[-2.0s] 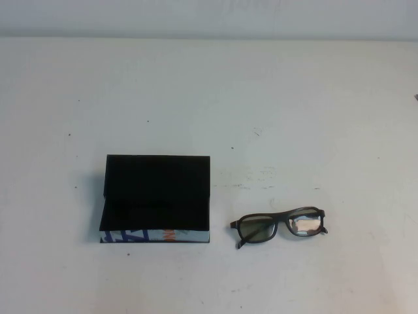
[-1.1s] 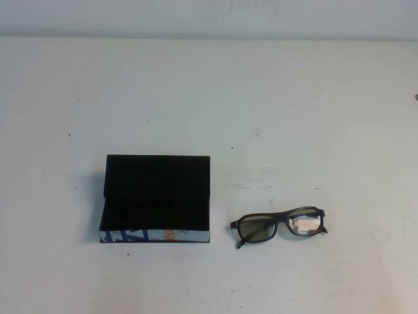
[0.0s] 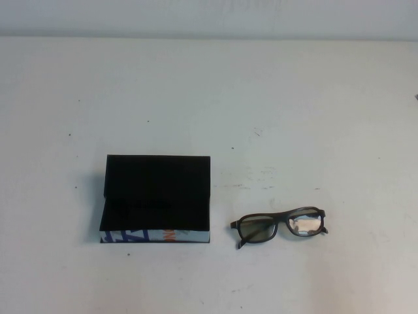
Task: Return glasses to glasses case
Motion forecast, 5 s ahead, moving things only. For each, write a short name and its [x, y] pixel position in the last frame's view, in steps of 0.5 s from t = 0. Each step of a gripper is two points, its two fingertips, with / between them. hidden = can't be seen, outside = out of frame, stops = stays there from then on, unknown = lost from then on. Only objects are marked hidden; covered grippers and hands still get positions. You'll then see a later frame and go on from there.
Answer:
dark-framed glasses: [279, 226] [279, 226] [279, 226] [279, 226] [279, 226] [279, 226] [279, 226] [279, 226] [282, 229] [287, 234] [266, 231]
robot's right gripper: outside outside [359, 261]/[360, 261] [307, 246]/[307, 234] [288, 236]/[283, 210] [290, 232]/[283, 208] [286, 230]/[279, 207] [287, 237]/[280, 214] [287, 234]/[283, 220] [288, 233]/[287, 229] [288, 243]/[288, 238]

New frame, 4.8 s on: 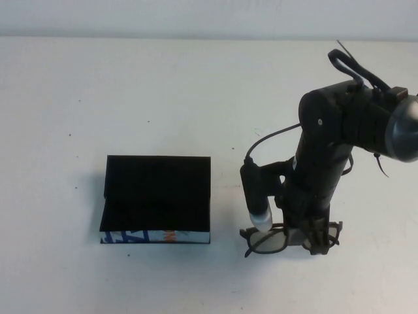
dark-framed glasses: [291, 237] [227, 220] [183, 214] [162, 213] [161, 216] [161, 221] [161, 222] [161, 223] [161, 223] [161, 223] [160, 218]
robot's right gripper: [295, 241]/[293, 237] [238, 223]/[237, 218] [167, 212]/[166, 208] [158, 209]/[158, 205] [160, 215]/[159, 211] [161, 220]/[161, 216] [157, 216]/[157, 212] [160, 220]/[160, 216] [160, 222]/[160, 214] [163, 217]/[162, 203] [182, 173]/[185, 163]

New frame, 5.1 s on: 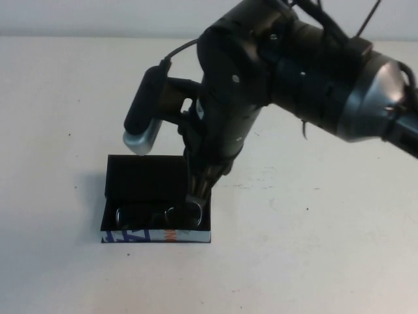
robot's left gripper: outside outside outside [17, 256]/[17, 256] [131, 262]/[131, 262] [169, 248]/[169, 248] [175, 243]/[175, 243] stops
robot's right gripper: [202, 171]/[203, 167] [214, 165]/[214, 165] [197, 172]/[198, 172] [192, 174]/[192, 174] [198, 163]/[198, 163] [198, 144]/[198, 144] [183, 138]/[183, 138] [165, 129]/[165, 129] [161, 138]/[161, 137] [163, 155]/[163, 154] [159, 154]/[159, 154]

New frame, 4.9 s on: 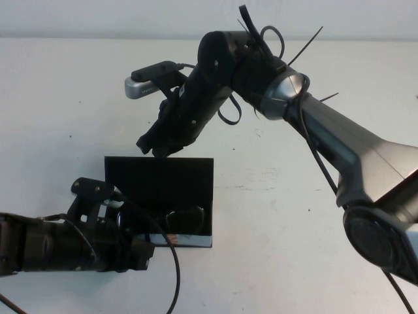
black glasses case: [158, 202] [156, 208] [155, 220] stops
robot's left gripper: [174, 246]/[174, 246] [174, 246]/[174, 246] [174, 246]/[174, 246] [170, 250]/[170, 250] [150, 206]/[150, 206] outside outside outside stops
robot's right gripper: [160, 155]/[160, 155] [155, 170]/[155, 170] [163, 221]/[163, 221] [168, 228]/[168, 228] [171, 171]/[171, 171] [272, 205]/[272, 205] [392, 294]/[392, 293] [370, 300]/[370, 300] [417, 248]/[417, 247] outside outside

